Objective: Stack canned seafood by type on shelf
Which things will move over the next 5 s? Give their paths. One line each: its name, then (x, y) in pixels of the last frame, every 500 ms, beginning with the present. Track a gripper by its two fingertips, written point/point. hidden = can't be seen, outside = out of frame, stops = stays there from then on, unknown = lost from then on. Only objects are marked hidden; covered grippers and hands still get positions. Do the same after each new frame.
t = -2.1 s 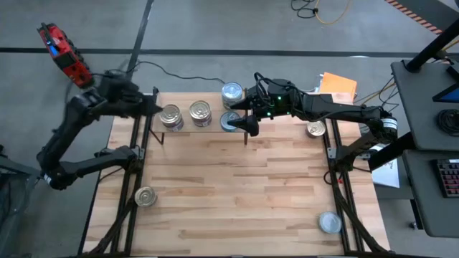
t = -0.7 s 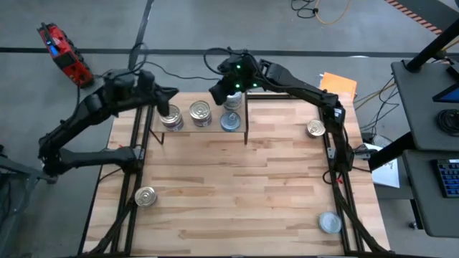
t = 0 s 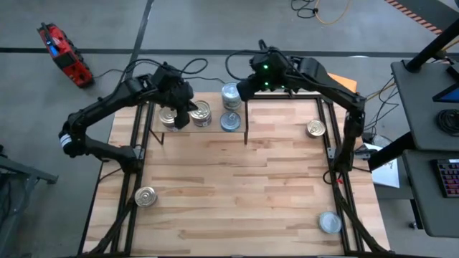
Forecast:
gold-lidded tuna can with blue label: (316, 129) (316, 129) (316, 129) (316, 129) (316, 129) (316, 129) (316, 129) (316, 129) (311, 134) (296, 148) (272, 161)
robot's left gripper: (197, 109)/(197, 109) (197, 111)/(197, 111) (193, 116)/(193, 116) (195, 114)/(195, 114) (193, 118)/(193, 118) (193, 107)/(193, 107) (183, 90)/(183, 90) (173, 75)/(173, 75) (192, 75)/(192, 75) (195, 72)/(195, 72) (204, 93)/(204, 93)
robot's right gripper: (245, 84)/(245, 84) (247, 83)/(247, 83) (247, 85)/(247, 85) (246, 87)/(246, 87) (246, 87)/(246, 87) (253, 93)/(253, 93) (281, 104)/(281, 104) (315, 126)/(315, 126) (314, 131)/(314, 131) (290, 154)/(291, 154) (275, 143)/(275, 143)

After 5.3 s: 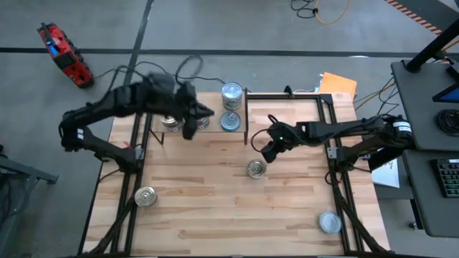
robot's left gripper: (214, 113)/(214, 113) (238, 166)/(238, 166) (252, 171)/(252, 171) (254, 173)/(254, 173) (250, 171)/(250, 171) (250, 172)/(250, 172) (249, 173)/(249, 173) stops
robot's right gripper: (264, 149)/(264, 149) (271, 157)/(271, 157) (270, 161)/(270, 161) (269, 163)/(269, 163) (266, 160)/(266, 160) (266, 165)/(268, 164) (264, 167)/(270, 164) (263, 167)/(271, 164) (264, 166)/(273, 164) (260, 166)/(267, 164) (260, 167)/(267, 164)

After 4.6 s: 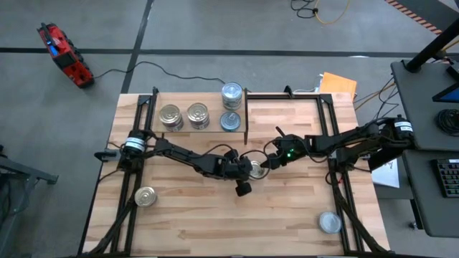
gold-lidded tuna can with blue label: (255, 170) (254, 171) (254, 172) (253, 172) (253, 173) (251, 175) (250, 177) (250, 178) (249, 177) (250, 176) (253, 175)
robot's left gripper: (247, 173)/(247, 173) (246, 175)/(246, 175) (246, 177)/(246, 177) (246, 178)/(246, 178) (245, 178)/(246, 178) (245, 180)/(245, 180) (242, 182)/(242, 182) (244, 180)/(244, 180) (244, 183)/(244, 183) (234, 182)/(234, 182) (216, 177)/(216, 177)
robot's right gripper: (260, 166)/(267, 163) (260, 167)/(267, 164) (260, 168)/(267, 165) (260, 170)/(267, 166) (261, 170)/(267, 166) (260, 169)/(267, 165) (258, 171)/(263, 166) (259, 177)/(264, 170) (253, 178)/(261, 169) (246, 178)/(257, 169) (247, 181)/(258, 172)

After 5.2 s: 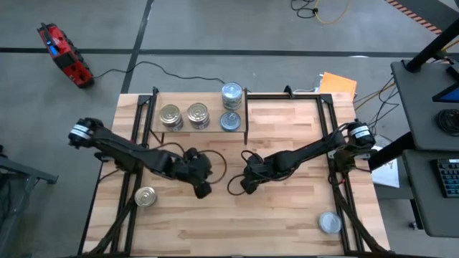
gold-lidded tuna can with blue label: (255, 174) (251, 165) (240, 140) (234, 121) (238, 118) (242, 115) (239, 115) (236, 115) (234, 112) (217, 104) (200, 107)
robot's left gripper: (212, 174)/(212, 174) (214, 169)/(214, 169) (205, 135)/(205, 135) (212, 127)/(212, 127) (226, 117)/(226, 117) (223, 111)/(224, 118) (227, 104)/(231, 120) (228, 106)/(231, 119) (228, 105)/(230, 114) (206, 88)/(210, 94) (189, 102)/(192, 104)
robot's right gripper: (249, 181)/(257, 174) (249, 178)/(254, 173) (241, 140)/(244, 135) (237, 124)/(236, 118) (244, 120)/(243, 112) (244, 120)/(243, 112) (241, 121)/(239, 112) (239, 121)/(236, 113) (238, 119)/(236, 110) (240, 114)/(237, 100) (239, 116)/(237, 102)

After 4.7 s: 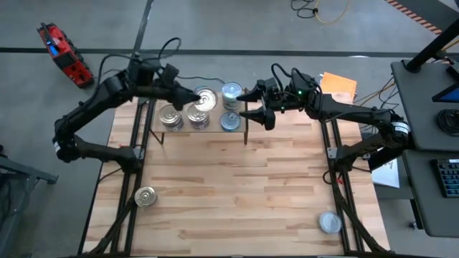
gold-lidded tuna can with blue label: (205, 99) (196, 112) (199, 113) (198, 112) (197, 111) stops
robot's left gripper: (196, 93)/(200, 96) (188, 106)/(191, 107) (191, 108)/(195, 109) (190, 106)/(195, 108) (190, 104)/(195, 108) (187, 100)/(193, 105) (186, 66)/(191, 75) (190, 46)/(198, 59) (196, 43)/(204, 57) stops
robot's right gripper: (240, 114)/(237, 100) (239, 116)/(237, 102) (239, 116)/(237, 103) (239, 116)/(237, 103) (239, 115)/(237, 101) (239, 115)/(237, 102) (249, 127)/(253, 118) (289, 182)/(295, 174) (331, 213)/(331, 213) (333, 223)/(333, 223) (329, 222)/(329, 222)

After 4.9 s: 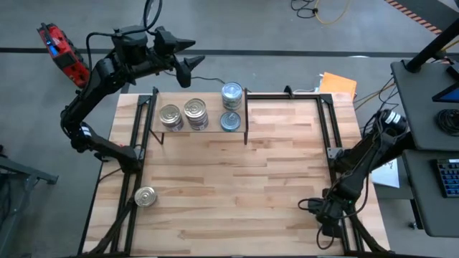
silver-blue can: hidden hidden (284, 190) (282, 188) (282, 188) (282, 188) (282, 188) (276, 189) (268, 192) stops
robot's left gripper: (196, 43)/(204, 57) (197, 43)/(205, 56) (203, 46)/(211, 58) (208, 66)/(212, 78) (223, 106)/(224, 107) (250, 157)/(250, 157) (254, 167)/(254, 167) (246, 174)/(246, 174) (243, 192)/(243, 192) (259, 192)/(259, 192) (269, 195)/(269, 195)
robot's right gripper: (329, 223)/(329, 223) (318, 216)/(318, 216) (281, 181)/(281, 181) (276, 162)/(276, 162) (283, 168)/(283, 168) (288, 168)/(288, 168) (296, 177)/(296, 177) (291, 186)/(291, 186) (279, 188)/(279, 188) (286, 184)/(286, 184) (283, 185)/(283, 185)

